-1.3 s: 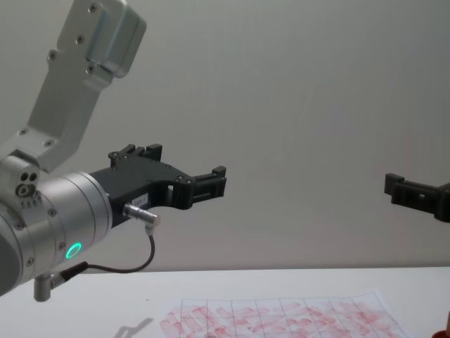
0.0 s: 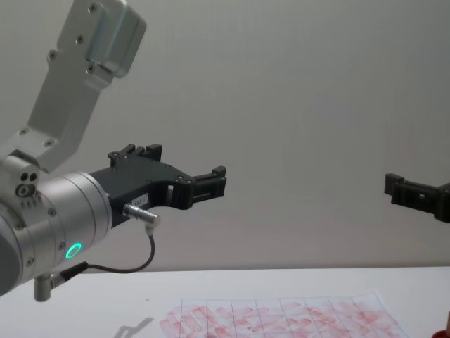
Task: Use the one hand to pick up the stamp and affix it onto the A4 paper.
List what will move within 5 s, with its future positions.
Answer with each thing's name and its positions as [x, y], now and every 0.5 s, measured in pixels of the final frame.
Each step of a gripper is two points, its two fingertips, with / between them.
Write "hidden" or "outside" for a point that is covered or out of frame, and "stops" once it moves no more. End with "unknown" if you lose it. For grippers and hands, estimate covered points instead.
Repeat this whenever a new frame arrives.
wooden stamp: [449, 324] [449, 324] [449, 324] [449, 324] [449, 324] [449, 324] [449, 324] hidden [449, 319] [409, 286] [361, 286]
right gripper: [388, 183]/[449, 162] outside outside outside outside outside [447, 318]/[449, 310] outside outside outside [350, 275]/[367, 268]

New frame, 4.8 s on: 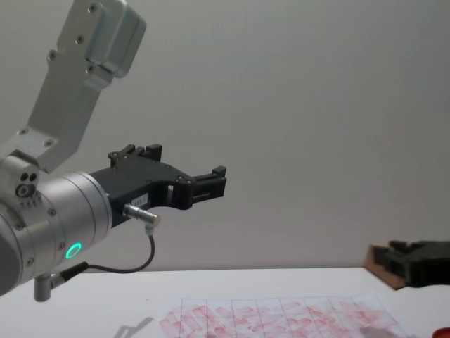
wooden stamp: [385, 267] [344, 307] [330, 337] [345, 333] [370, 279] [419, 243] [449, 272] hidden hidden hidden hidden
gridded paper with red marks: [283, 321] [283, 323] [283, 326] [295, 319] [300, 317] stops
right gripper: [375, 256]/[392, 249] [334, 300]/[350, 295] [323, 337]/[339, 337] [332, 337]/[352, 332] [356, 278]/[378, 271] [398, 235]/[424, 229] outside outside outside [447, 310]/[449, 302] [440, 313]/[449, 299]

